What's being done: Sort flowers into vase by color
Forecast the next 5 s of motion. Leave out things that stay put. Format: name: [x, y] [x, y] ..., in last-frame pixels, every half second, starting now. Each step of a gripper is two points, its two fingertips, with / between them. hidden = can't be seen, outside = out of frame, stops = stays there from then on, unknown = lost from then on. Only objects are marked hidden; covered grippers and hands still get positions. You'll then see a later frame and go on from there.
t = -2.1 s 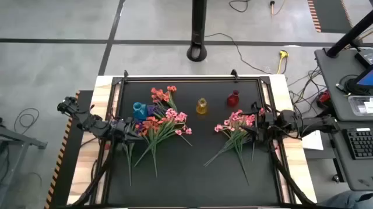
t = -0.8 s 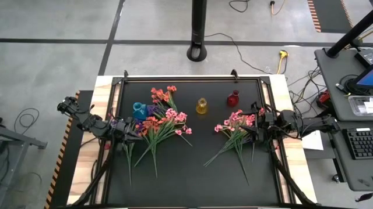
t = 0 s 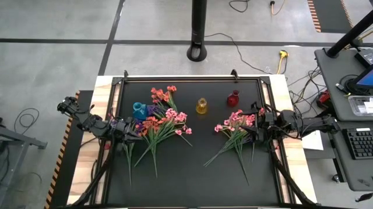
left gripper: [143, 139]/[143, 137] [143, 139]/[143, 137] [143, 133]/[143, 132] [141, 125]/[141, 124] [141, 125]/[141, 123] [144, 125]/[144, 123] [149, 124]/[149, 123] [161, 120]/[160, 118] [165, 123]/[159, 117] [166, 129]/[155, 122] [167, 132]/[154, 124]
right gripper: [240, 127]/[240, 125] [240, 127]/[240, 125] [240, 127]/[240, 125] [240, 127]/[240, 125] [241, 125]/[238, 118] [234, 124]/[235, 117] [225, 125]/[231, 118] [219, 128]/[228, 121] [221, 141]/[231, 134] [222, 148]/[230, 142] [223, 148]/[227, 144]

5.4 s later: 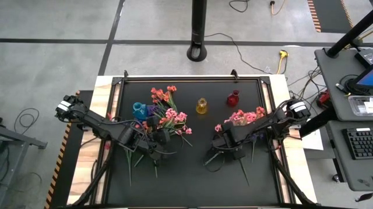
pink flower bunch: [231, 138] [230, 131] [225, 122] [217, 135] [206, 143] [204, 144] [204, 144] [203, 143] [200, 142] [200, 136] [202, 122]
right gripper: [223, 149]/[226, 146] [213, 142]/[215, 140] [219, 131]/[221, 130] [214, 143]/[217, 142] [206, 151]/[208, 150] [206, 150]/[209, 149] [201, 148]/[210, 145] [197, 145]/[205, 142] [196, 145]/[200, 142] [198, 139]/[200, 137] [206, 126]/[208, 125]

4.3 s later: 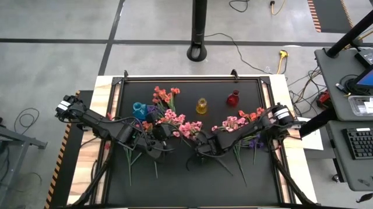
pink flower bunch: [199, 141] [201, 128] [205, 112] [213, 92] [234, 71] [244, 62] [247, 63] [246, 67] [245, 70] [242, 64] [241, 64]
right gripper: [195, 143]/[197, 142] [203, 131]/[206, 129] [210, 119]/[212, 117] [213, 100]/[216, 98] [233, 77]/[236, 76] [242, 67]/[245, 66] [244, 68]/[247, 66] [244, 71]/[247, 70] [242, 75]/[247, 74] [236, 81]/[247, 79] [233, 88]/[244, 84]

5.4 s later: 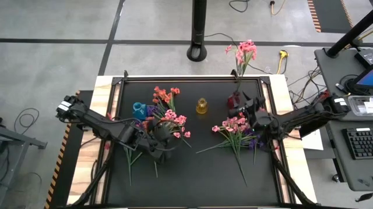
orange flower bunch: [152, 140] [152, 140] [152, 140] [152, 140] [152, 141] [155, 144] [157, 149] [153, 153] [143, 161] [145, 173] [169, 170]
pink flower bunch: [164, 134] [164, 134] [164, 134] [164, 134] [165, 134] [168, 136] [174, 142] [171, 149] [165, 157] [167, 160] [170, 162]
orange flower bunch: [170, 111] [170, 111] [170, 111] [170, 111] [170, 111] [171, 112] [173, 116] [173, 121] [173, 126] stops
purple flower bunch: [166, 121] [166, 121] [166, 121] [166, 121] [166, 121] [167, 123] [169, 127] [166, 133] [162, 138] stops
left gripper: [170, 129]/[155, 122] [166, 135]/[152, 130] [162, 142]/[149, 137] [158, 147]/[148, 144] [156, 149]/[150, 147] [155, 150]/[153, 149] [154, 155]/[152, 153] [147, 161]/[145, 158] [138, 166]/[137, 164] [138, 177]/[137, 175] [155, 173]/[155, 171]
right gripper: [233, 96]/[244, 92] [229, 106]/[242, 101] [226, 116]/[241, 111] [224, 122]/[240, 116] stops

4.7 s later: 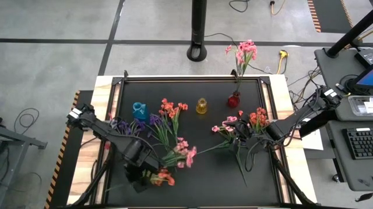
orange flower bunch: [148, 179] [182, 165] [209, 152] [207, 143] [205, 135] [203, 127] [205, 122] [209, 103] [211, 79] [207, 79] [204, 81]
left gripper: [140, 183]/[139, 181] [165, 167]/[165, 165] [186, 153]/[186, 151] [190, 146]/[190, 144] [194, 140]/[194, 137] [197, 133]/[197, 131] [196, 130]/[196, 128] [189, 129]/[187, 121] [179, 128]/[173, 113] [177, 126]/[168, 112] [177, 126]/[167, 112]
right gripper: [224, 122]/[240, 117] [224, 123]/[240, 117] [223, 124]/[238, 117] [217, 128]/[231, 120] [211, 132]/[223, 123] [207, 134]/[216, 125] [207, 131]/[211, 127] [207, 114]/[209, 112] [206, 91]/[208, 90] [203, 90]/[206, 88] [202, 91]/[206, 89]

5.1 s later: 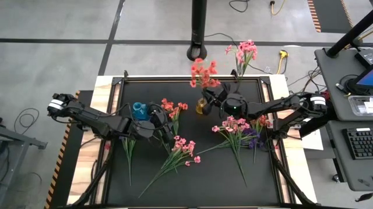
orange flower bunch: [203, 81] [194, 91] stops
purple flower bunch: [128, 146] [128, 146] [128, 146] [128, 146] [128, 146] [128, 146] [128, 146] [129, 145] [135, 143] [146, 139] [157, 135]
left gripper: [177, 126]/[167, 112] [177, 126]/[167, 112] [175, 126]/[166, 112] [164, 137]/[152, 126] [148, 148]/[134, 140] [137, 153]/[123, 148] [134, 153]/[124, 150] [131, 152]/[126, 151] [134, 151]/[132, 151] [141, 150]/[139, 149] [148, 149]/[146, 148]
right gripper: [202, 92]/[206, 89] [199, 99]/[209, 90] [206, 107]/[214, 100] [210, 115]/[219, 108] [213, 122]/[224, 114] [220, 124]/[232, 115] [224, 126]/[236, 116] [223, 128]/[235, 119] stops

